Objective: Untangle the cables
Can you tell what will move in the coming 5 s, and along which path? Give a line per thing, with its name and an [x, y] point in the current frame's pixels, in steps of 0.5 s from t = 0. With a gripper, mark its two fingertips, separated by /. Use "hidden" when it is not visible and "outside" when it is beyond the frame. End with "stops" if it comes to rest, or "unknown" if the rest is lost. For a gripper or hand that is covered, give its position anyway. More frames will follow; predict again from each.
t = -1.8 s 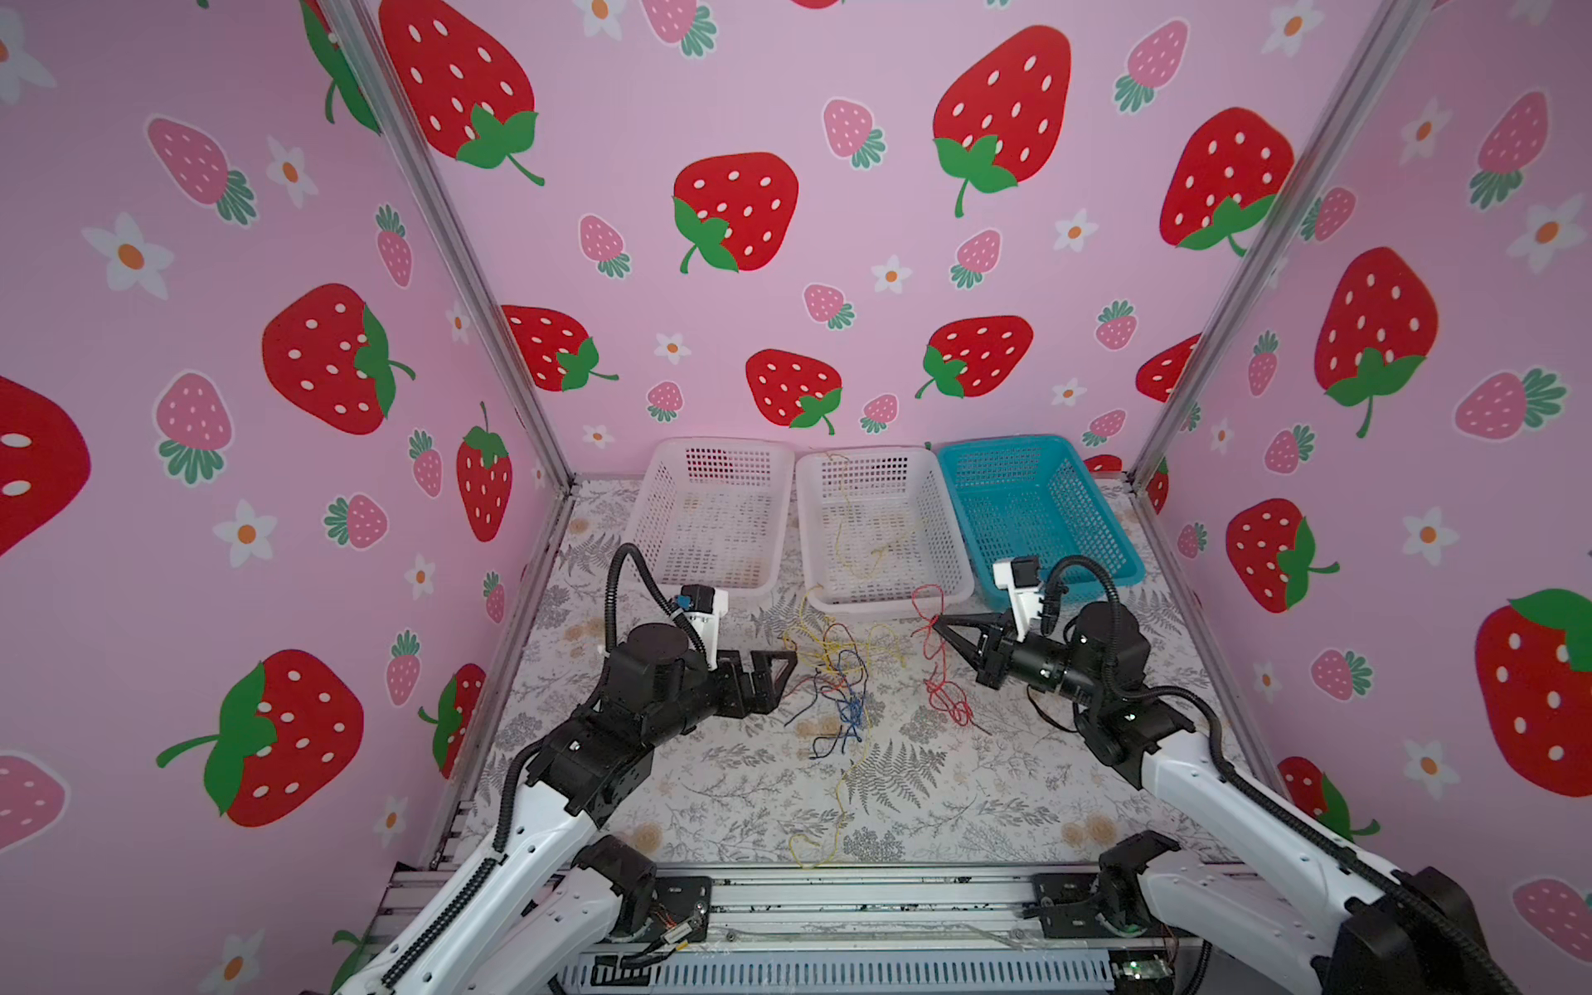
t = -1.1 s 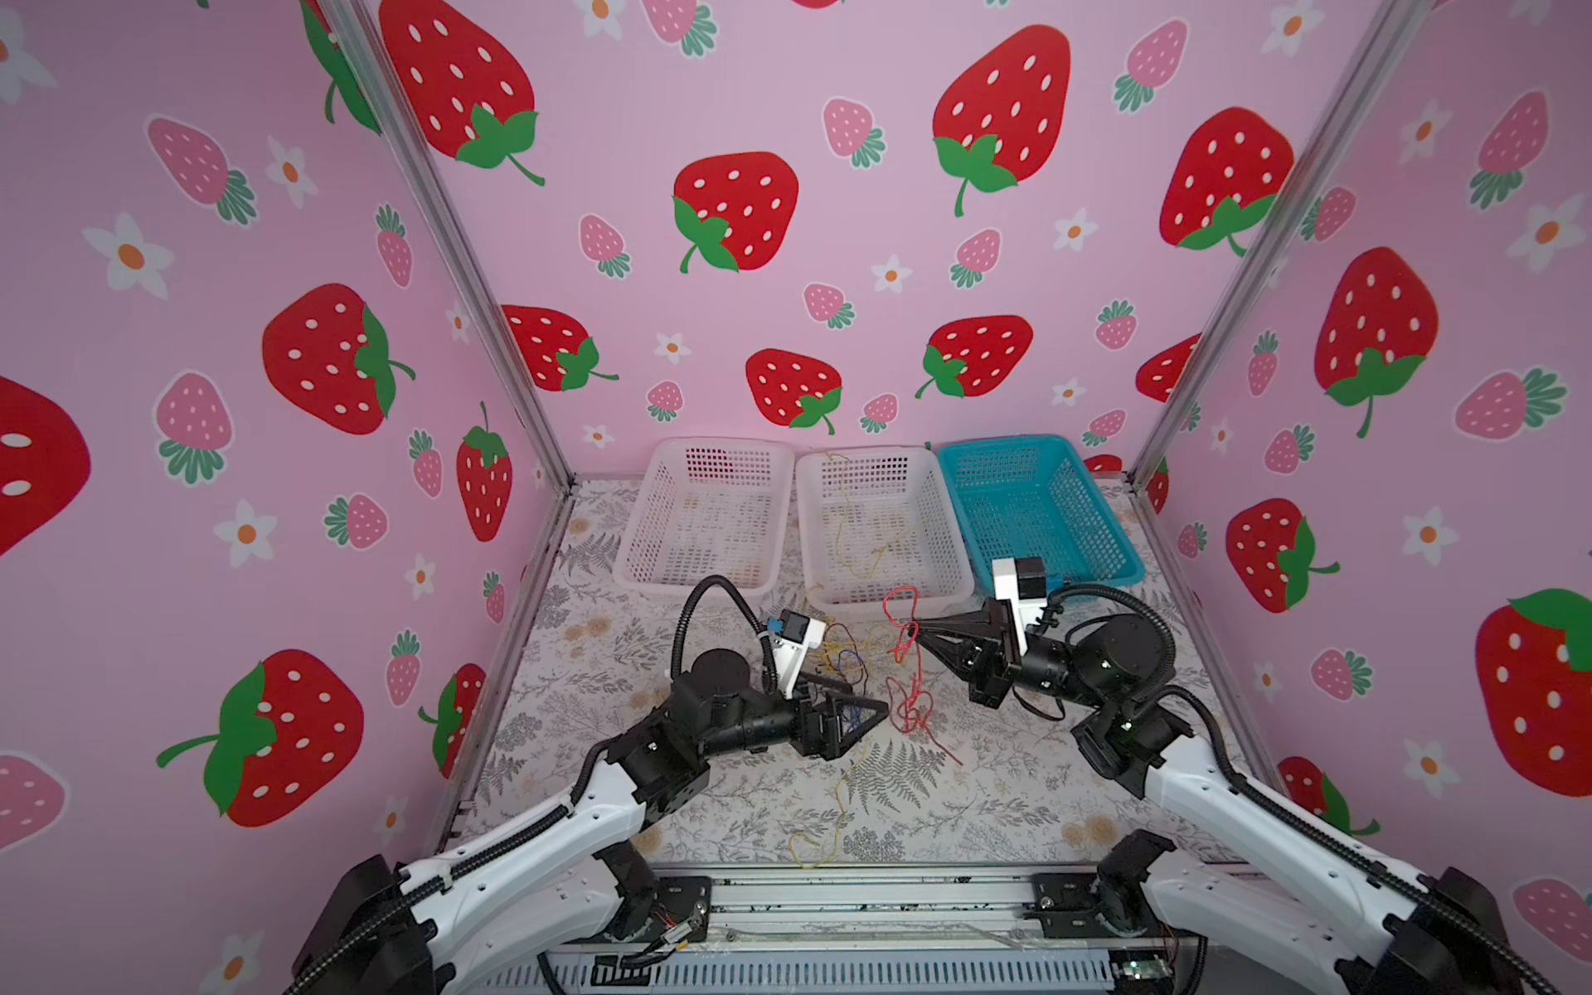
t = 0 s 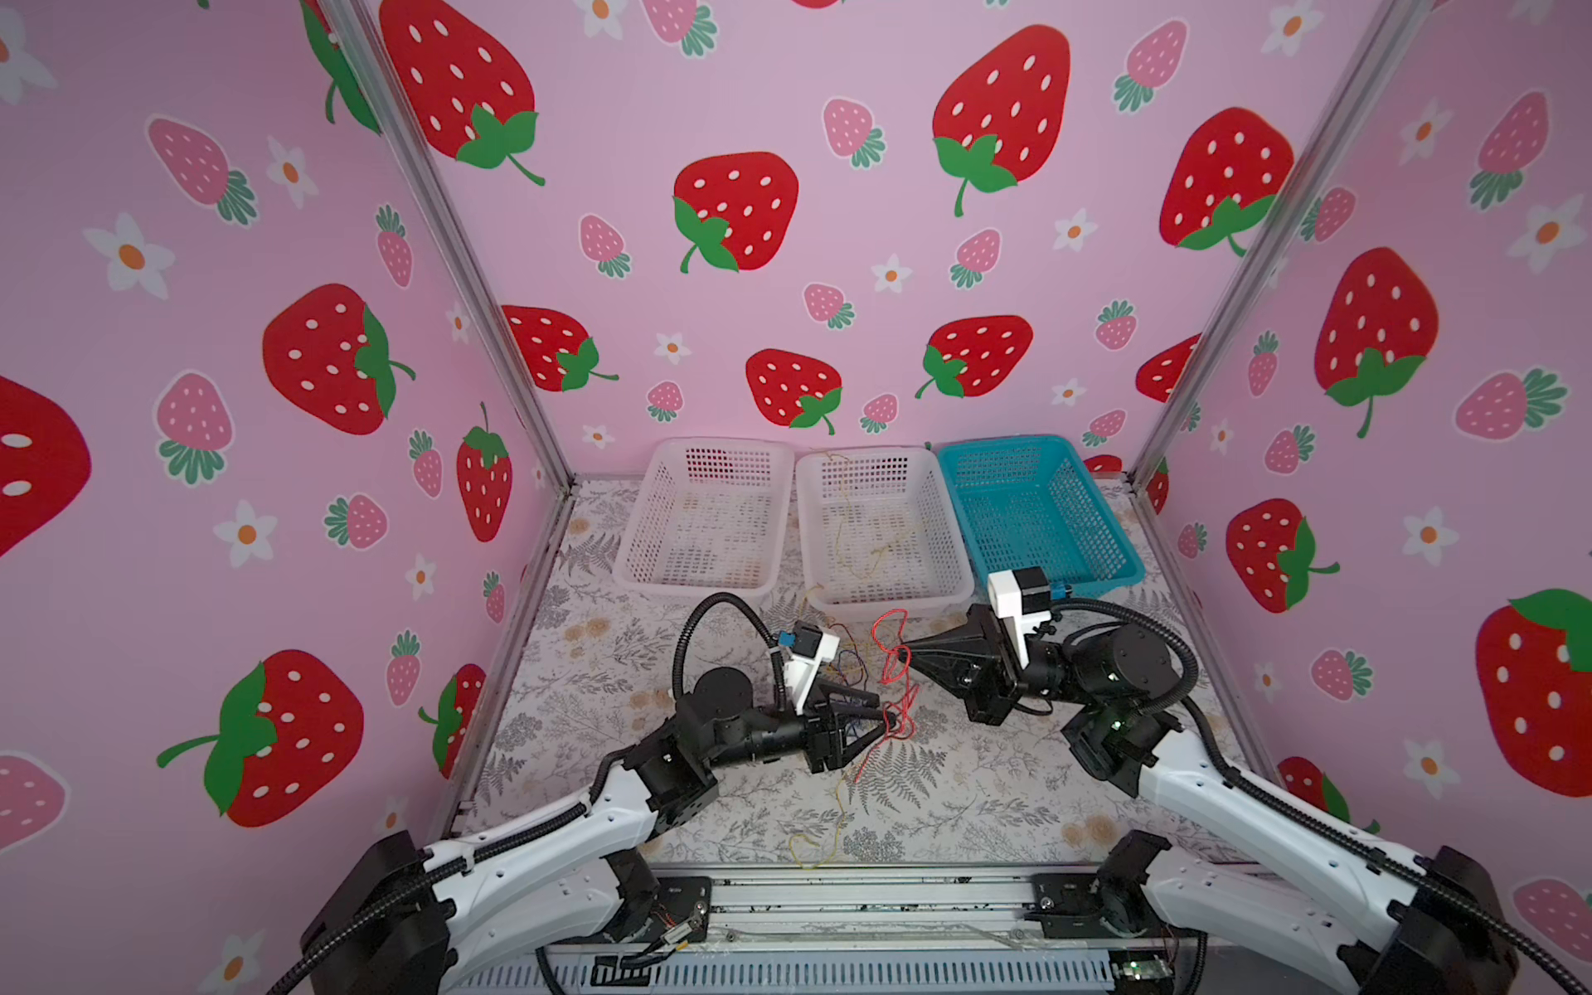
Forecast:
red cable: [895, 679] [893, 679] [890, 672] [895, 649] [890, 646] [879, 663] [902, 651] [994, 622] [1049, 597] [1048, 577] [1047, 570]
red cable: [891, 716] [888, 716] [881, 707] [874, 696] [868, 696] [866, 694] [852, 682] [823, 672] [806, 667] stops
robot's left gripper: [880, 701]/[894, 719] [886, 709]/[893, 719] [884, 718]/[884, 719] [868, 716]/[869, 717] [864, 726]/[865, 726] [867, 717]/[867, 717] [844, 696]/[845, 696] [782, 674]/[783, 674] [759, 693]/[760, 694] stops
robot's right gripper: [901, 651]/[901, 651] [899, 654]/[899, 654] [903, 649]/[903, 649] [924, 609]/[924, 609] [909, 619]/[909, 619] [898, 648]/[898, 648] [921, 629]/[921, 629] [1021, 602]/[1021, 602] [1071, 582]/[1071, 582] [1083, 527]/[1083, 527] [1056, 509]/[1077, 520]

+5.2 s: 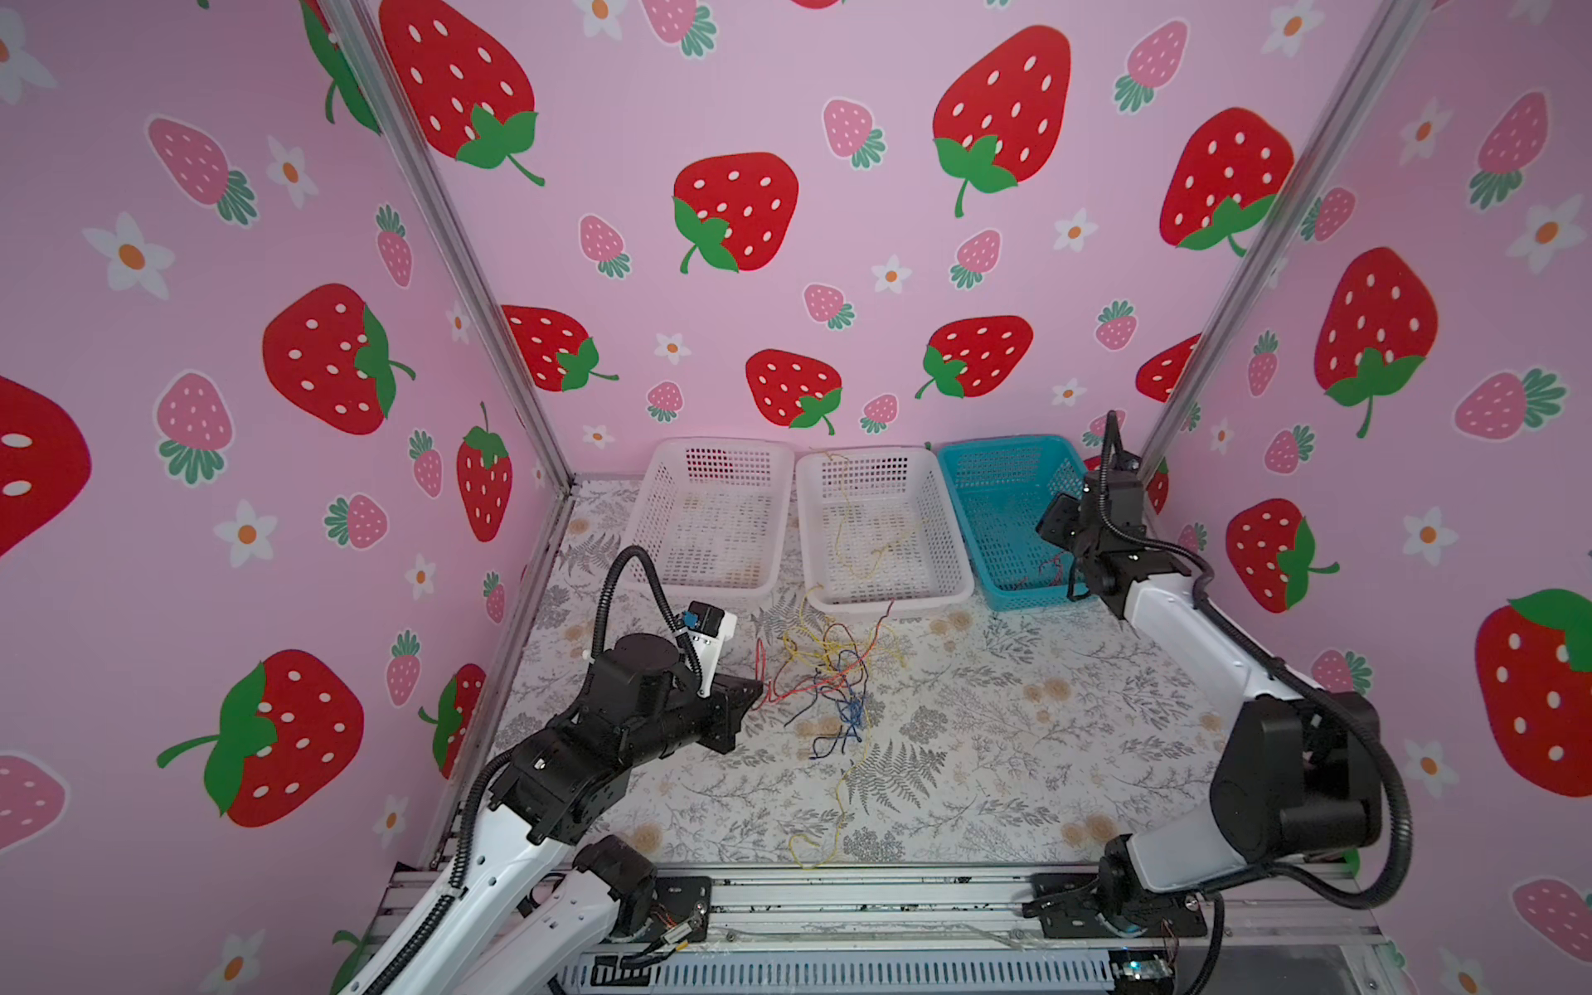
red cable: [811, 662] [897, 561] [994, 468] [1031, 497] [1028, 535] stops
robot's left gripper: [760, 687]/[761, 688] [819, 589]/[820, 589] [951, 479]/[952, 479] [1005, 512]/[1006, 512] [1009, 530]/[1010, 529] [998, 509]/[1017, 499] [898, 452]/[926, 439] [805, 556]/[843, 554] [775, 684]/[810, 676] stops
robot's right gripper: [1055, 502]/[1087, 520] [1091, 524]/[1136, 549] [1123, 574]/[1172, 601] [1129, 595]/[1180, 619] [1129, 597]/[1181, 619] [1128, 596]/[1180, 617] [1053, 604]/[1096, 611] [930, 660]/[963, 646] [871, 681]/[904, 662] [846, 661]/[871, 647] [845, 634]/[846, 634]

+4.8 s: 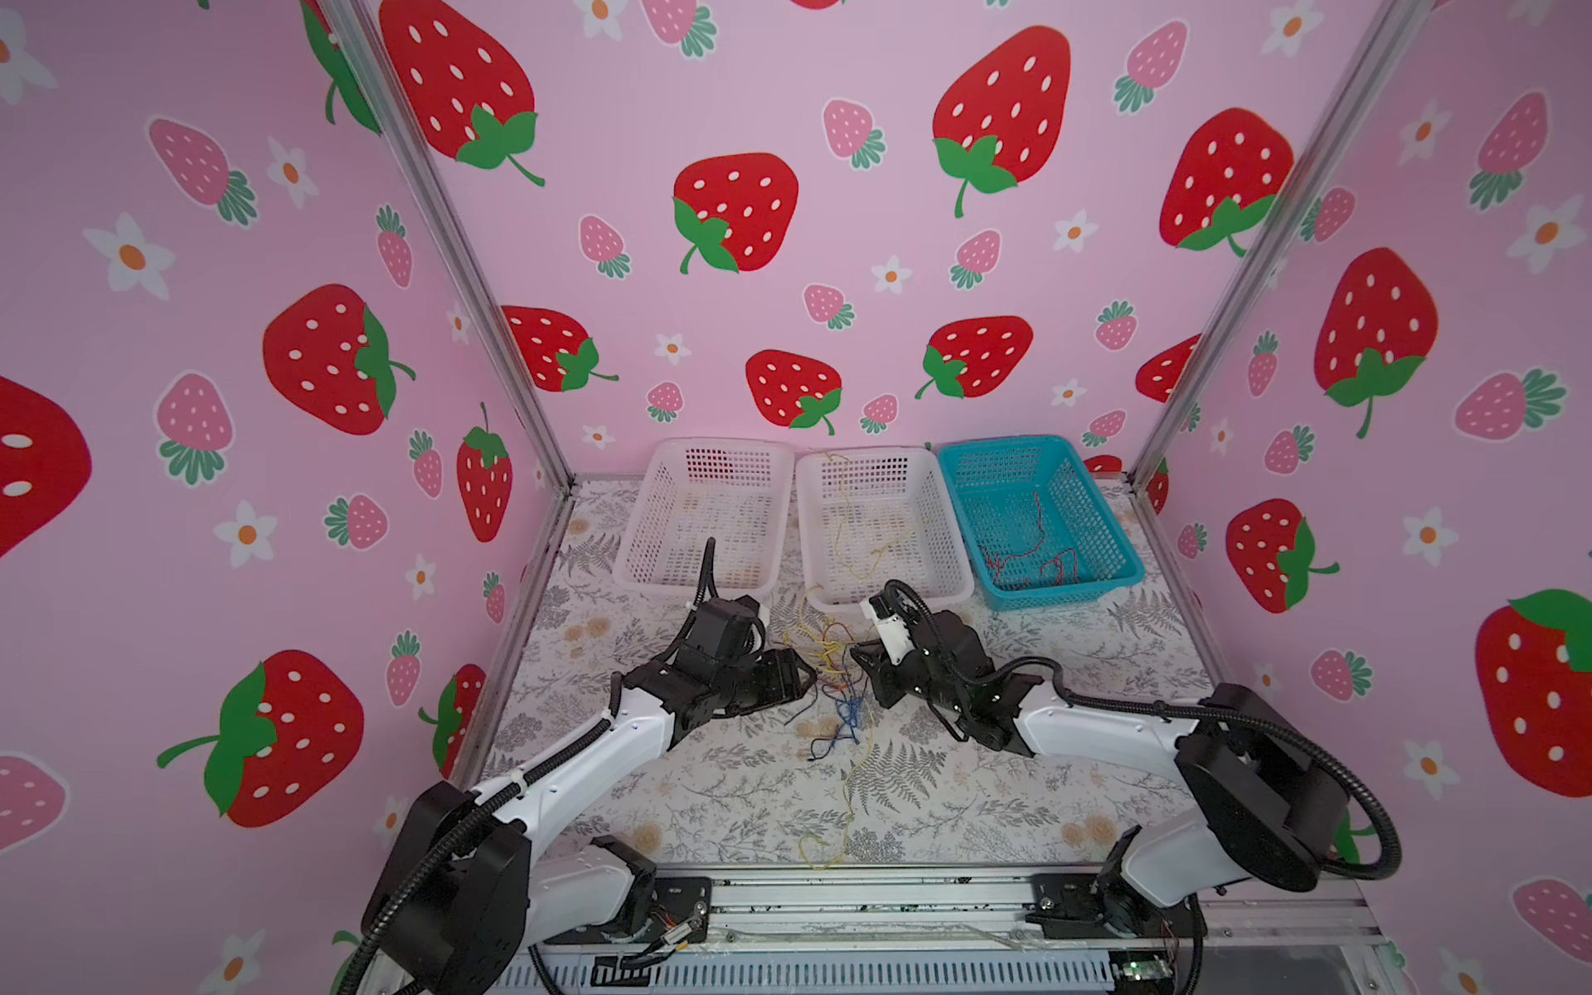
red cable: [826, 679] [826, 677] [841, 704] [833, 714] [849, 713] [852, 708] [844, 696] [824, 657] [832, 648] [846, 655] [850, 651]
blue cable: [843, 719] [831, 662] [843, 669] [863, 704] [874, 729] [876, 740] [882, 739] [900, 718] [908, 731] [912, 749] [914, 751]
yellow cable: [828, 659] [828, 654] [838, 689] [831, 711] [849, 717] [850, 718] [845, 712] [842, 692] [847, 700] [843, 717] [844, 721]
yellow cable: [836, 801] [895, 751] [908, 776] [965, 808] [956, 854] [947, 859] [950, 850] [971, 797] stops
robot's left gripper: [784, 686]/[816, 676] [778, 677]/[810, 667] [779, 663]/[809, 655] [779, 671]/[806, 664] [796, 720]/[823, 711] [801, 701]/[814, 697] [804, 683]/[804, 683] [789, 628]/[789, 628] [788, 614]/[789, 614] [803, 619]/[804, 619] [801, 622]/[802, 622]
robot's right gripper: [851, 653]/[855, 650] [846, 610]/[847, 609] [879, 616]/[879, 615] [902, 661]/[903, 660] [914, 682]/[914, 681] [911, 694]/[912, 693] [913, 696]/[913, 695] [938, 667]/[939, 667] [929, 675]/[943, 667] [890, 654]/[908, 634] [865, 657]/[872, 648]

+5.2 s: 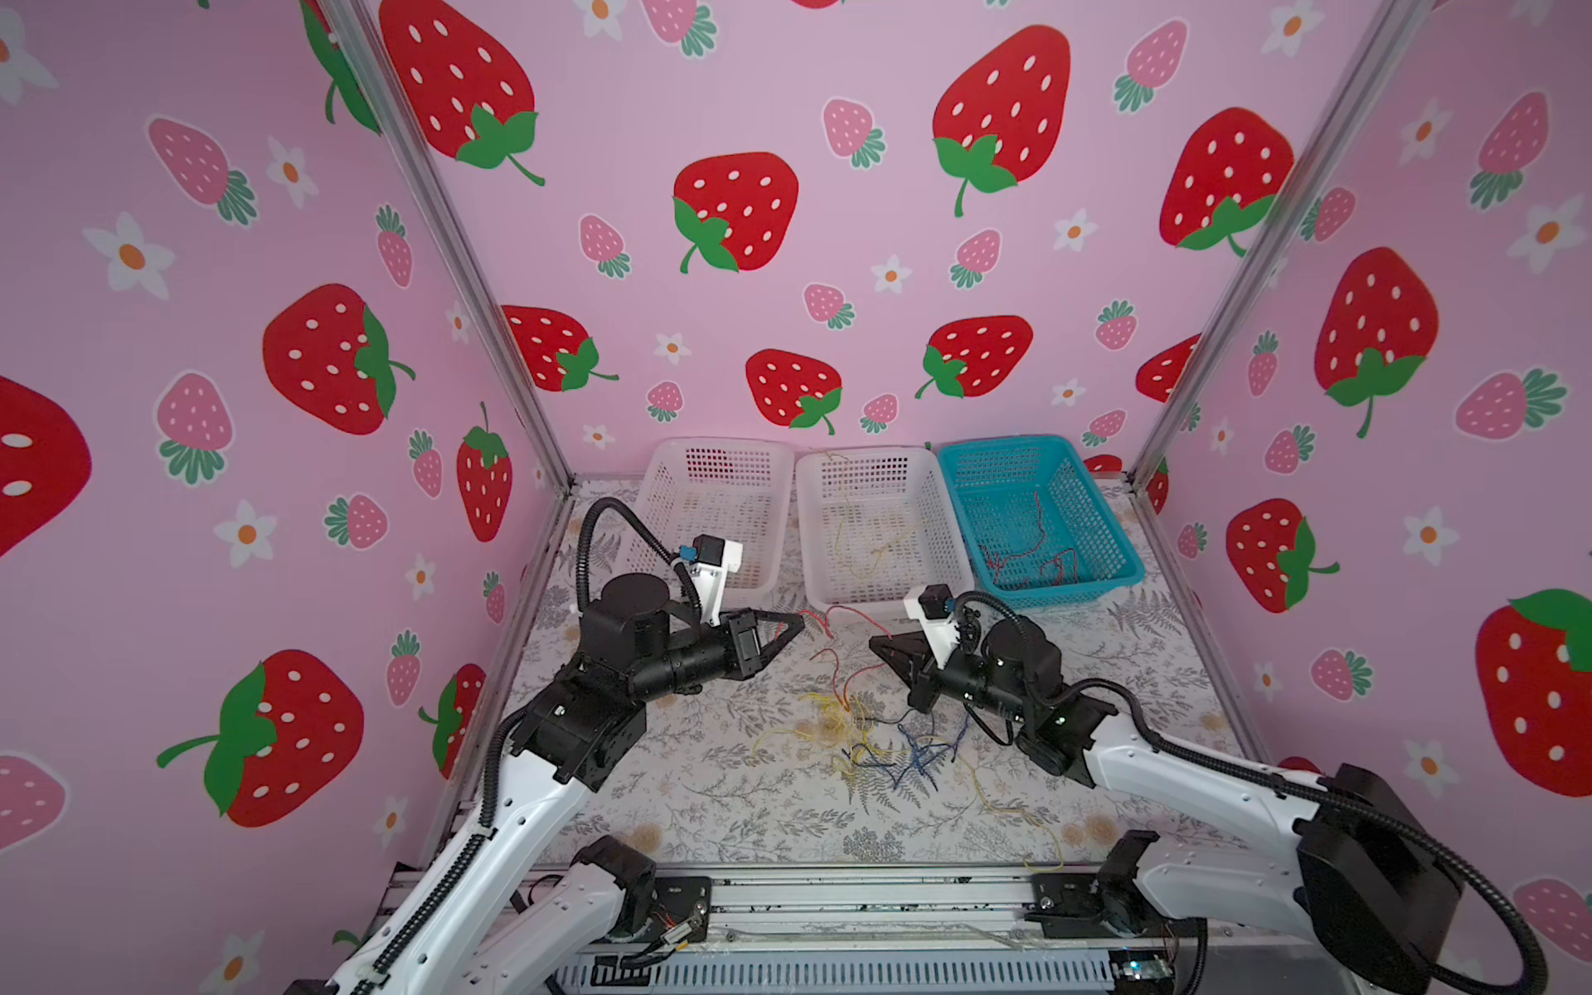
red cable: [851, 647] [861, 585] [878, 562] [878, 572] [875, 577] [873, 581] [873, 586] [874, 596] [881, 606] [887, 616] [906, 610]
blue cable: [913, 751] [923, 734] [928, 754] [928, 756] [926, 762] [926, 774] [932, 790] [935, 800] [932, 806] stops
yellow cable: [848, 721] [876, 699] [878, 682] [876, 689] [875, 698] [877, 715] [883, 730] [880, 727] [862, 720] [844, 713] [833, 707]
yellow cable: [978, 791] [988, 796] [1000, 818] [1000, 821] [998, 822] [998, 820] [1008, 821] [1016, 835] [996, 859] [977, 882] [965, 895]
robot's left gripper: [800, 622]/[801, 622] [792, 633]/[815, 632] [819, 676]/[841, 678] [844, 686]/[870, 697] [842, 674]/[867, 690] [851, 684]/[865, 694] [858, 691]/[859, 692] [846, 690]/[846, 691] [818, 677]/[819, 678] [825, 664]/[826, 665] [807, 651]/[808, 652]
robot's right gripper: [872, 642]/[872, 642] [897, 587]/[897, 586] [906, 574]/[907, 574] [899, 582]/[900, 582] [895, 591]/[895, 591] [895, 595]/[896, 594] [900, 592]/[901, 592] [905, 609]/[905, 609] [941, 596]/[941, 596] [912, 611]/[913, 611] [944, 611]/[944, 610]

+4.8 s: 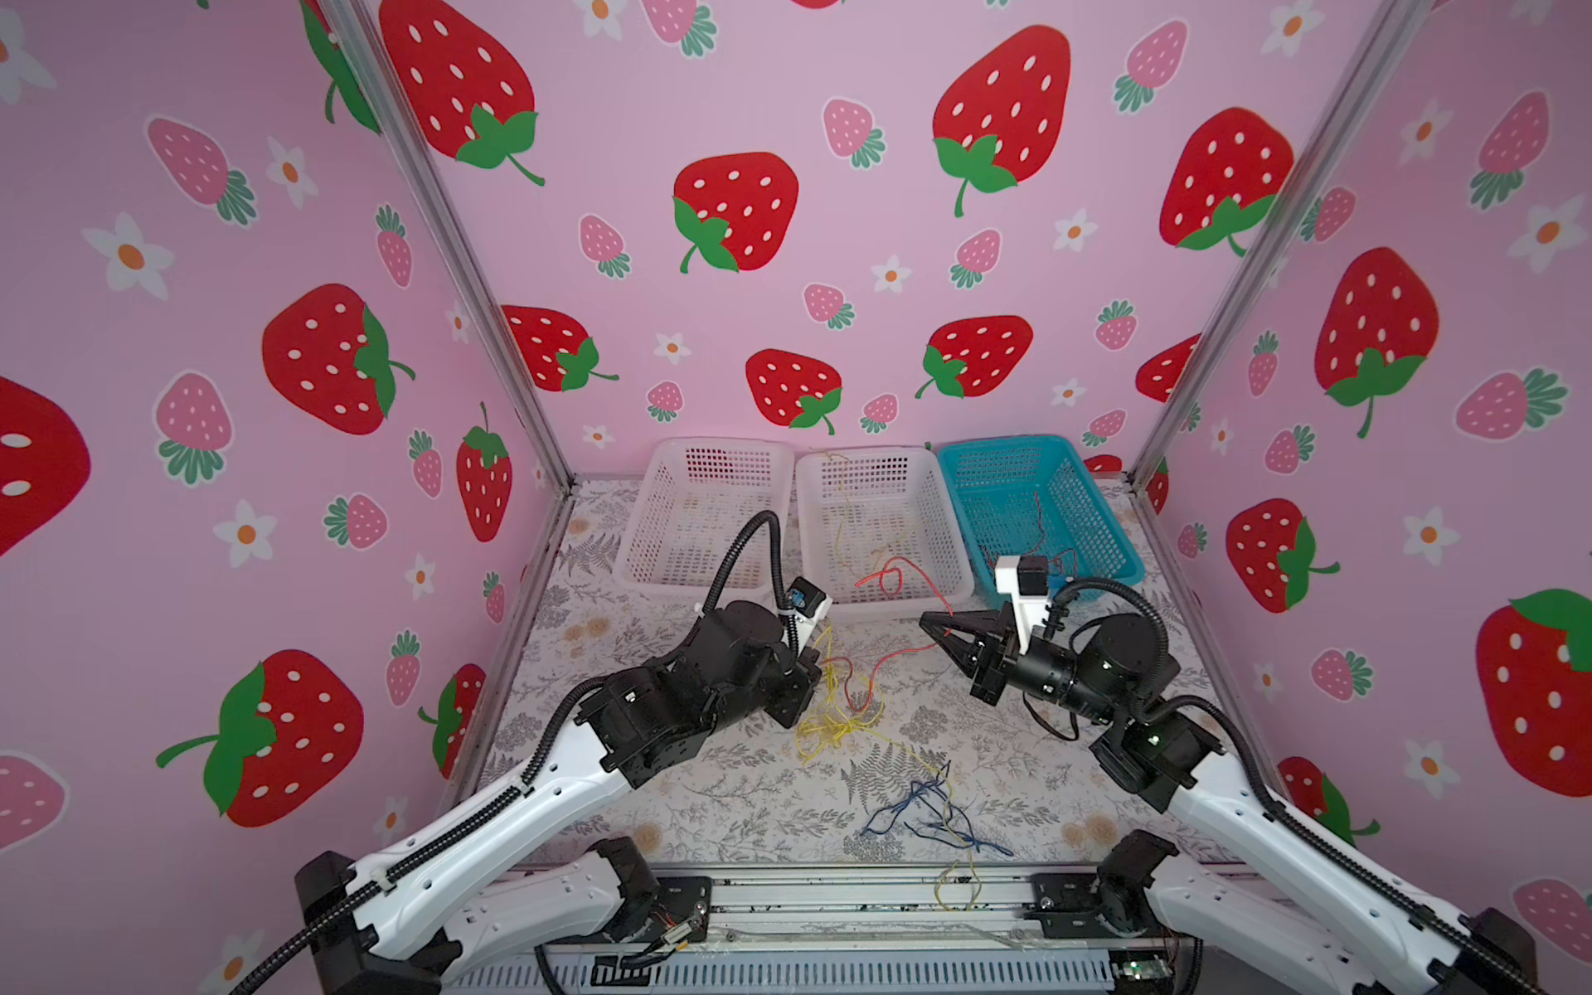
red cable: [891, 622] [930, 592] [905, 550] [990, 473] [1004, 496] [1014, 516] stops
yellow cable: [833, 709] [833, 704] [833, 701] [828, 701] [824, 697] [821, 694] [821, 694] [820, 691] stops
robot's left gripper: [816, 655]/[817, 656] [801, 651]/[802, 652] [804, 659]/[805, 659] [801, 660]/[802, 661] [786, 653]/[787, 654] stops
robot's right gripper: [923, 618]/[923, 618] [967, 594]/[968, 594] [938, 570]/[938, 570] [1005, 488]/[1006, 488] [1073, 478]/[1074, 478] [1067, 508]/[1082, 517] [1066, 484]/[1096, 504] [963, 531]/[991, 536] [846, 696]/[858, 666] [821, 689]/[839, 667] [806, 698]/[821, 677]

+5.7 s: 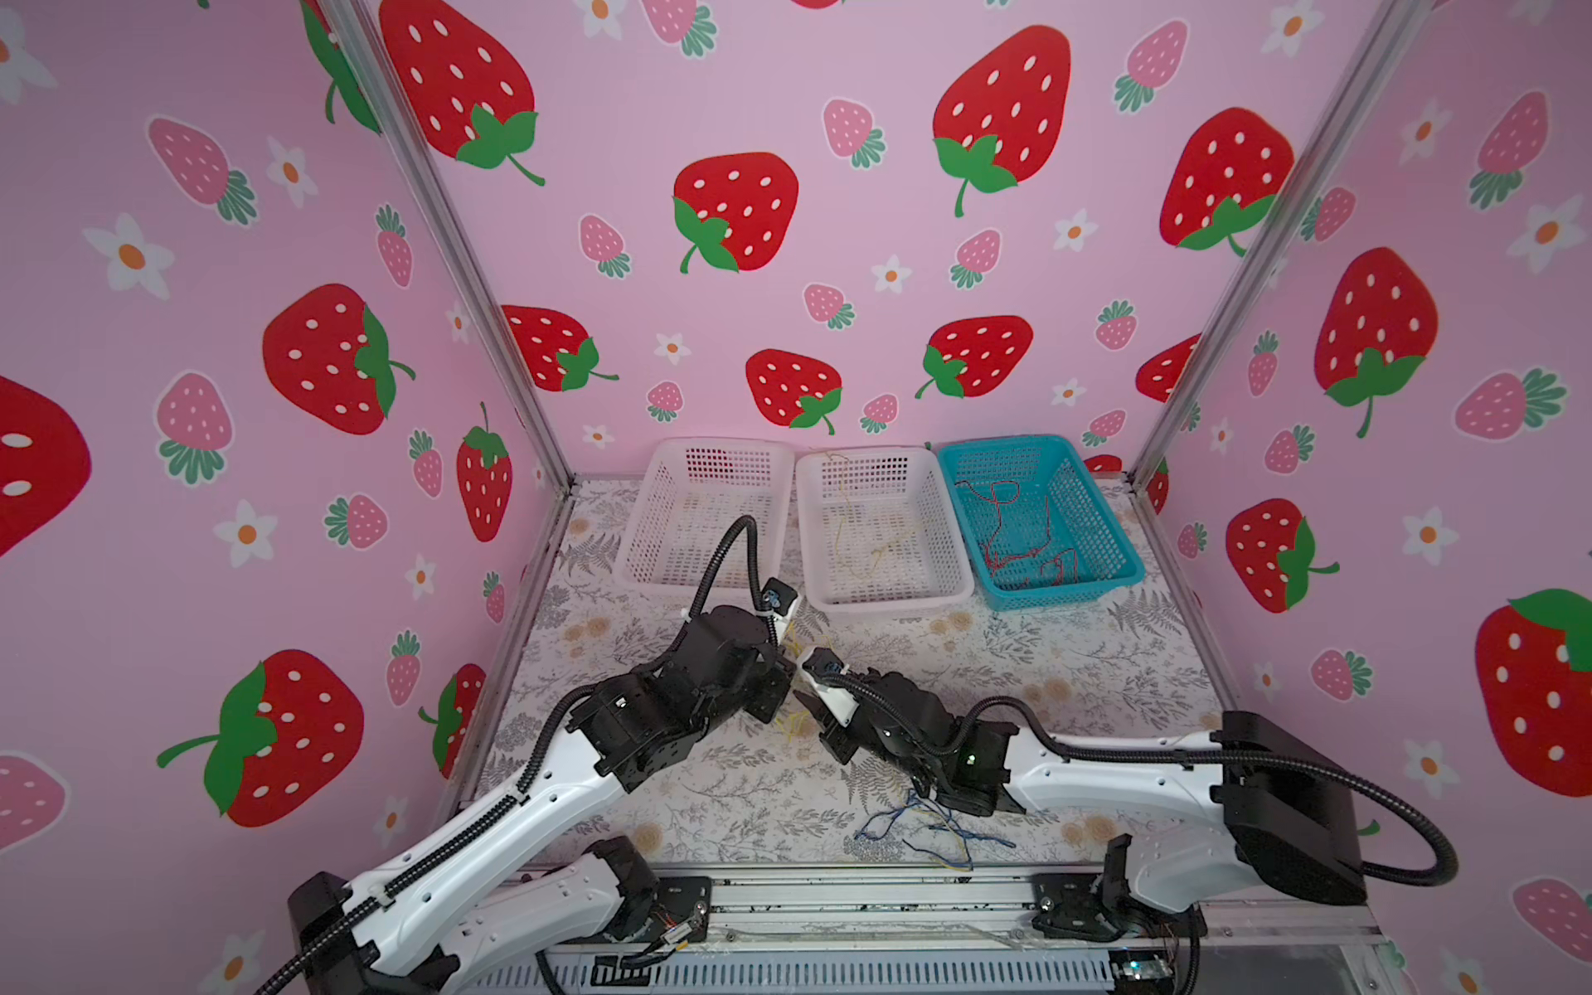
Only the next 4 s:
robot's right gripper: [798, 691]/[810, 677] [817, 666]/[817, 665] [854, 667]/[854, 666] [849, 699]/[863, 682] [842, 695]/[857, 677] [827, 671]/[840, 657] [859, 612]/[874, 607] [830, 641]/[843, 643] [847, 635]/[847, 635]

